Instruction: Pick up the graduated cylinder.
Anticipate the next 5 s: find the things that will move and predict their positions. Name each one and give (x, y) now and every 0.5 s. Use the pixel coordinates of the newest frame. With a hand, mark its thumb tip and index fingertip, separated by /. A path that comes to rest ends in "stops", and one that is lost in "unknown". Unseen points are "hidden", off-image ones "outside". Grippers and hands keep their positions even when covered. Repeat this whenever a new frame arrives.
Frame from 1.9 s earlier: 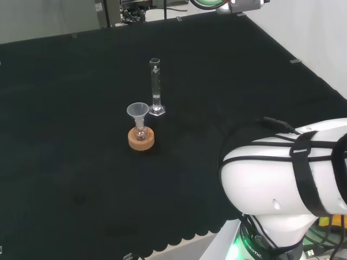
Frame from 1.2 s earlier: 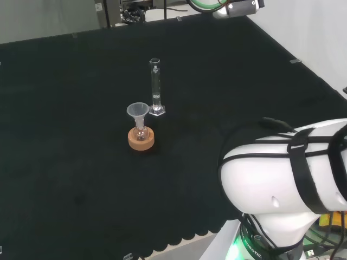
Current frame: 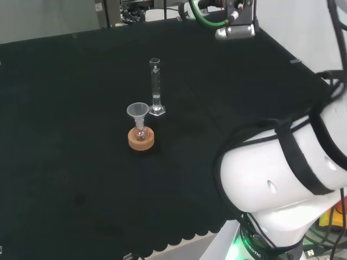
five-fingered robot hand: (179, 7)/(184, 0) (179, 23)/(184, 9) (177, 35)/(180, 19) (176, 40)/(179, 22) (171, 65)/(173, 47) (169, 80)/(172, 59) (166, 87)/(166, 64) (163, 87)/(161, 64) (159, 88)/(157, 66) (156, 89)/(154, 67) (155, 90)/(152, 69)

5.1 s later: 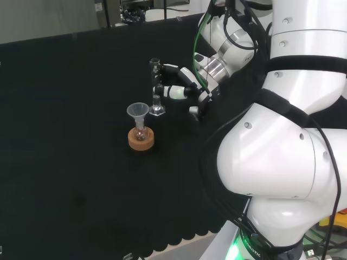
clear glass graduated cylinder: (156, 87) (156, 87) (156, 87) (156, 87) (156, 87) (156, 87) (156, 87) (157, 87) (157, 87) (159, 86) (161, 82)
five-fingered robot hand: (155, 90)/(152, 69) (153, 89)/(151, 69) (152, 89)/(149, 69) (152, 88)/(148, 70) (152, 88)/(148, 71) (151, 88)/(148, 72) (151, 88)/(148, 73) (152, 87)/(149, 74) (152, 86)/(149, 75) (153, 87)/(150, 75) (155, 83)/(153, 72)

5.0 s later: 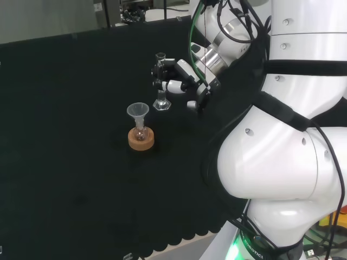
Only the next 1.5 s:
clear glass graduated cylinder: (161, 82) (165, 78) (171, 74) (179, 73)
five-fingered robot hand: (155, 83)/(153, 72) (158, 81)/(155, 69) (164, 77)/(160, 66) (171, 77)/(166, 66)

